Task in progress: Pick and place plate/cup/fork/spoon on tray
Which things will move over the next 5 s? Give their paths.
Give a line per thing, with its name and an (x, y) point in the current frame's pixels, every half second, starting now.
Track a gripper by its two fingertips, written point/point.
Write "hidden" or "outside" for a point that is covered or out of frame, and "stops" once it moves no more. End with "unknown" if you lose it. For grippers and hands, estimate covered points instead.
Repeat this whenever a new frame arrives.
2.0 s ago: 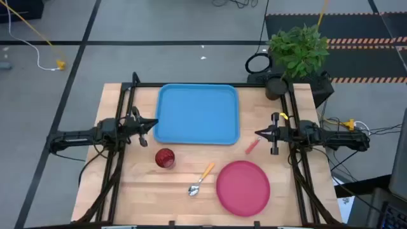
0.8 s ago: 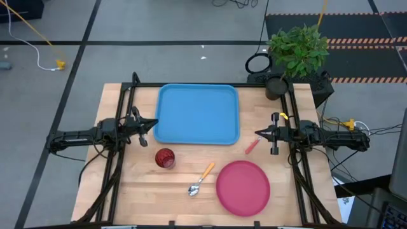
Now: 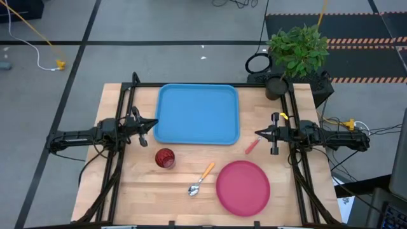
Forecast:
robot's left gripper: (158, 120)/(158, 121) (158, 120)/(158, 121) (158, 120)/(158, 121) (158, 120)/(158, 121) (158, 120)/(158, 121) (158, 120)/(158, 121) (157, 120)/(157, 121) (148, 121)/(148, 121) (160, 125)/(160, 125) (175, 146)/(175, 147) (179, 160)/(179, 161)
robot's right gripper: (255, 134)/(255, 134) (255, 134)/(255, 134) (255, 134)/(255, 134) (255, 134)/(255, 134) (255, 134)/(255, 134) (255, 134)/(255, 134) (255, 134)/(255, 134) (255, 132)/(255, 132) (264, 125)/(264, 125) (266, 117)/(266, 117) (236, 129)/(236, 129)

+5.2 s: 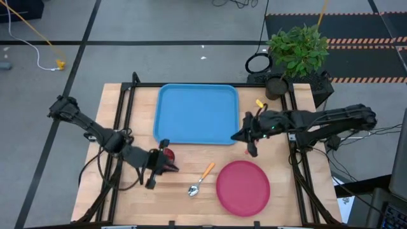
dark red cup: (165, 158) (165, 158) (165, 158) (165, 158) (165, 158) (165, 158) (166, 159) (171, 152) (172, 125) hidden hidden
robot's left gripper: (179, 171)/(178, 172) (175, 181)/(174, 185) (165, 168)/(165, 172) (162, 165)/(162, 170) (161, 161)/(159, 171) (160, 164)/(159, 168) (162, 168)/(162, 168) (167, 168)/(167, 168) (168, 133)/(168, 133) (167, 100)/(167, 101) (169, 90)/(169, 90)
robot's right gripper: (231, 139)/(231, 139) (227, 149)/(227, 149) (227, 150)/(227, 150) (229, 156)/(229, 156) stops

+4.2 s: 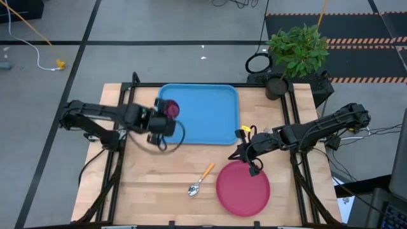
dark red cup: (170, 109) hidden hidden hidden hidden (169, 90) stops
robot's left gripper: (168, 119)/(168, 119) (167, 93)/(167, 93) (169, 91)/(169, 91) (169, 92)/(169, 93) (170, 93)/(170, 94) (168, 92)/(169, 94) (166, 88)/(167, 91) (167, 94)/(169, 97) (174, 135)/(174, 139) (183, 163)/(183, 168) (189, 171)/(189, 175)
robot's right gripper: (229, 158)/(229, 158) (229, 158)/(229, 158) (229, 157)/(229, 157) (225, 149)/(225, 149) (224, 149)/(224, 149) (224, 149)/(224, 149) (224, 149)/(224, 149) (226, 158)/(226, 158) (242, 193)/(242, 191) (252, 219)/(251, 215) (255, 222)/(253, 217)

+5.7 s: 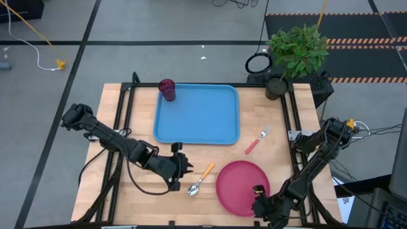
pink plate: (243, 188) (243, 187) (242, 188) (235, 184) (227, 175) (218, 155) (209, 135) (201, 117) (195, 114) stops
robot's left gripper: (193, 167)/(193, 171) (195, 168)/(194, 172) (195, 168)/(195, 172) (195, 168)/(195, 172) (190, 166)/(189, 170) (182, 152)/(182, 156) (172, 141)/(174, 145) (173, 138)/(174, 142) (174, 133)/(176, 137) (174, 131)/(176, 135) (180, 132)/(181, 136)
robot's right gripper: (255, 217)/(253, 211) (255, 214)/(254, 210) (254, 216)/(254, 215) (251, 211)/(251, 211) (243, 202)/(243, 202) (231, 181)/(231, 181) (217, 153)/(217, 153) (208, 135)/(208, 135) (204, 135)/(204, 135) stops

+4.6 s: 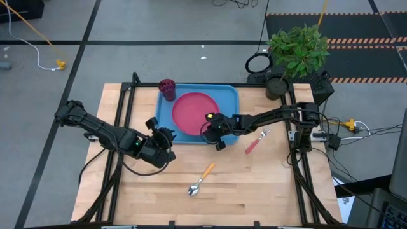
robot's left gripper: (174, 131)/(176, 135) (181, 132)/(182, 135) (182, 131)/(183, 135) (182, 131)/(183, 135) (182, 131)/(184, 135) (188, 132)/(189, 136) (190, 137)/(191, 141) (190, 141)/(191, 145) (189, 145)/(190, 149) stops
robot's right gripper: (203, 133)/(203, 133) (203, 134)/(203, 134) (202, 133)/(202, 133) (200, 133)/(200, 133) (200, 133)/(199, 131) (204, 139)/(203, 135) (218, 149)/(219, 145) (240, 145)/(244, 143) (254, 142)/(257, 141) (258, 138)/(261, 137) (256, 138)/(259, 137)

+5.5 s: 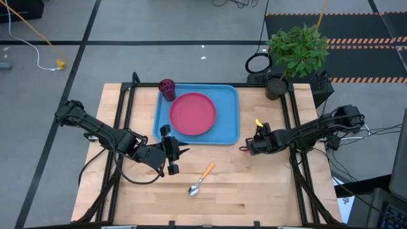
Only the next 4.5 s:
fork with pink handle: (256, 141) (256, 141) (256, 142) (257, 143) (257, 144) (257, 145) (257, 145) (260, 145) (257, 143) (245, 136)
robot's left gripper: (189, 144)/(190, 149) (189, 143)/(190, 147) (189, 143)/(190, 147) (189, 143)/(190, 147) (189, 143)/(190, 147) (190, 143)/(191, 147) (191, 143)/(191, 147) (191, 143)/(191, 147) (191, 142)/(191, 146) (192, 135)/(193, 139)
robot's right gripper: (256, 138)/(260, 137) (254, 137)/(257, 137) (255, 139)/(258, 139) (255, 138)/(259, 138) (253, 142)/(256, 140) (254, 142)/(257, 141) (254, 143)/(258, 143) (259, 144)/(261, 143) (258, 142)/(259, 142) (245, 137)/(245, 137)

